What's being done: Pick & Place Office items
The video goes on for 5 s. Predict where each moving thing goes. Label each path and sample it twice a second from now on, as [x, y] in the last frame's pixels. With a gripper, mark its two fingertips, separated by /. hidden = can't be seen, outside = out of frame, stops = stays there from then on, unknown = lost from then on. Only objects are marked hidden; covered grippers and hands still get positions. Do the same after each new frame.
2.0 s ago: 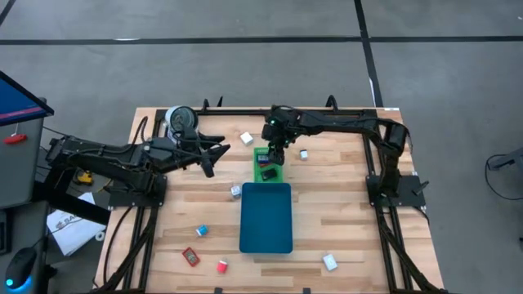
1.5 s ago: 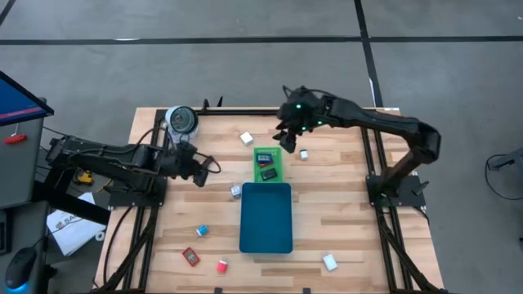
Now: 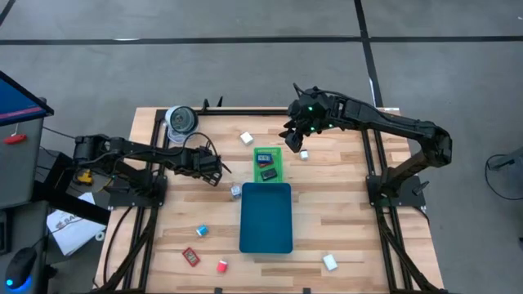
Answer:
black USB stick: hidden hidden hidden hidden hidden [228, 165] [247, 167] [255, 170] [259, 172] [262, 175] [264, 175]
robot's left gripper: [201, 167]/[209, 172] [201, 166]/[210, 171] [202, 157]/[211, 163] [204, 159]/[212, 165] [209, 165]/[212, 167] [218, 169]/[220, 170] [244, 173]/[245, 174] [261, 168]/[262, 169] [262, 171]/[263, 172] [262, 161]/[265, 167] [240, 163]/[243, 172]

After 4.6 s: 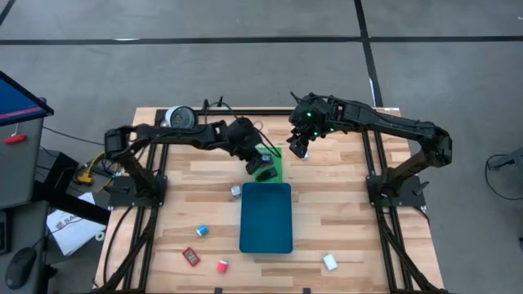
flat red card: [190, 256] [190, 256] [190, 256] [190, 256] [190, 256] [190, 256] [191, 258] [197, 256] [224, 207] [243, 183] [261, 165]
robot's left gripper: [262, 158]/[265, 164] [235, 169]/[237, 179] [206, 207]/[206, 218] [192, 239]/[186, 255] [190, 245]/[184, 260] [189, 246]/[181, 260] [194, 250]/[187, 262] [196, 251]/[192, 259] [220, 204]/[219, 212] [254, 163]/[255, 171] [262, 158]/[262, 166]
robot's right gripper: [287, 141]/[291, 133] [284, 140]/[288, 132] [281, 144]/[284, 136] [280, 146]/[285, 138] [285, 140]/[290, 133] [288, 136]/[294, 129] [288, 136]/[294, 129] [288, 135]/[294, 128] [291, 137]/[296, 130] [295, 134]/[300, 126] [300, 125]/[306, 118]

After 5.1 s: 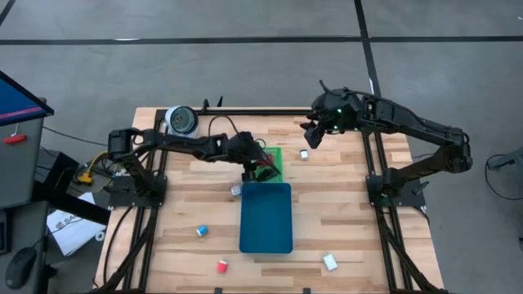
small silver-white charger: [236, 191] [236, 191] [236, 191] [236, 191] [236, 191] [236, 191] [236, 189] [236, 188] [236, 186] [235, 181] [243, 185]
robot's left gripper: [261, 156]/[262, 164] [263, 153]/[264, 163] [244, 150]/[246, 161] [219, 178]/[220, 189] [223, 183]/[225, 194] [230, 186]/[233, 197] [233, 184]/[235, 194] [235, 184]/[237, 193] [235, 185]/[237, 191] [232, 176]/[234, 182] [249, 180]/[249, 187]

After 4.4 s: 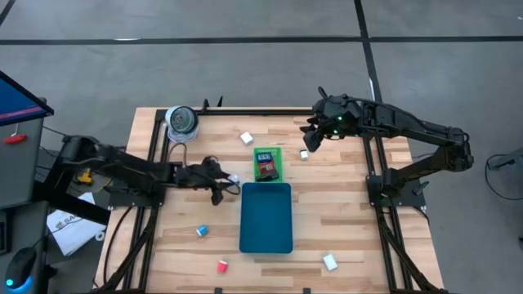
small silver-white charger: [233, 180] [241, 184] [250, 189] [254, 192] stops
robot's left gripper: [232, 178]/[234, 184] [244, 175]/[244, 182] [253, 189]/[253, 196] [253, 185]/[254, 194] [244, 142]/[250, 148] [249, 124]/[258, 131] [247, 120]/[259, 124] [251, 129]/[255, 130] [251, 132]/[251, 132] [246, 135]/[250, 136] [243, 143]/[243, 143]

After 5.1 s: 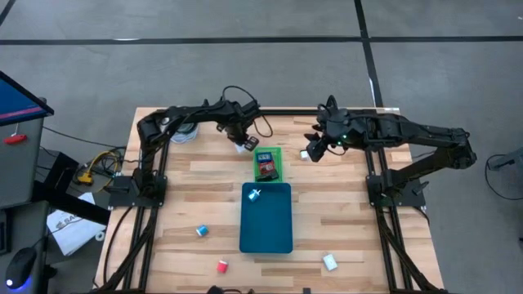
white charger: [241, 146] [226, 158] [216, 167] [216, 169] [216, 168] [225, 170] [246, 182] [264, 192] [270, 193] [272, 193] [276, 196]
robot's left gripper: [240, 145]/[240, 145] [222, 156]/[222, 156] [219, 158]/[223, 169] [216, 164]/[217, 179] [216, 165]/[218, 179] [221, 174]/[223, 180] [253, 174]/[252, 182] [268, 198]/[268, 206] [272, 192]/[272, 200] [272, 190]/[272, 198] [276, 187]/[276, 199]

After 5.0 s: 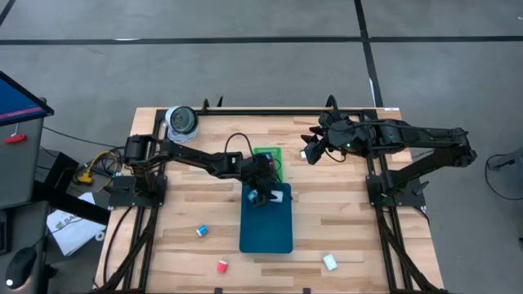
robot's left gripper: [276, 187]/[277, 198] [247, 182]/[249, 191] [207, 203]/[212, 211] [200, 221]/[205, 229] [200, 226]/[206, 234] [200, 228]/[204, 237] [199, 220]/[198, 234] [197, 226]/[191, 244] [198, 227]/[193, 244] [196, 230]/[195, 238] [204, 219]/[203, 227]

